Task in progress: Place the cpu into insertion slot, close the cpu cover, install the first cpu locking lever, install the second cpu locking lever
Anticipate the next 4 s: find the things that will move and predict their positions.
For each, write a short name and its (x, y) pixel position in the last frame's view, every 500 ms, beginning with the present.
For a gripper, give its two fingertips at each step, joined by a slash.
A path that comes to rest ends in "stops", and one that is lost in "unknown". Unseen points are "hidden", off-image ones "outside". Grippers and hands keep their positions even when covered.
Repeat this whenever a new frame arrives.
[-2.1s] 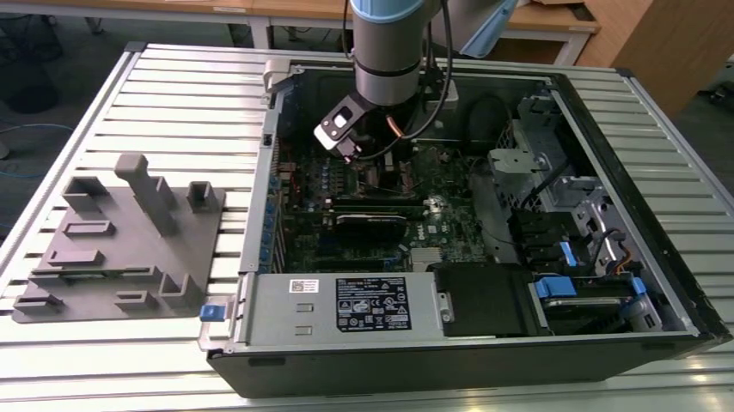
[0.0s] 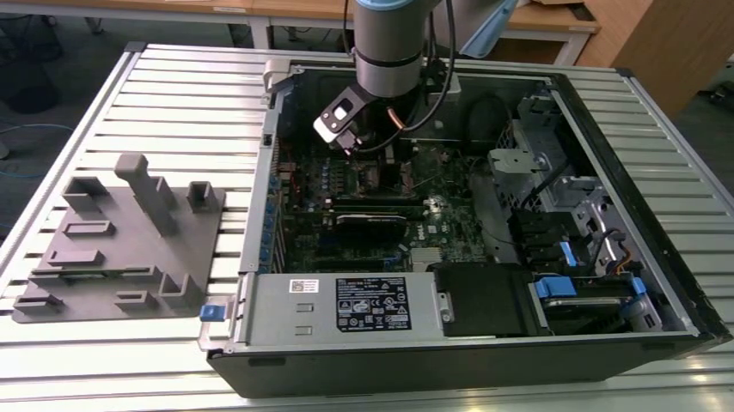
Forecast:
gripper: (387, 196)/(383, 169) (387, 195)/(384, 168) (387, 195)/(384, 169) (386, 190)/(384, 176) (385, 186)/(385, 180) stops

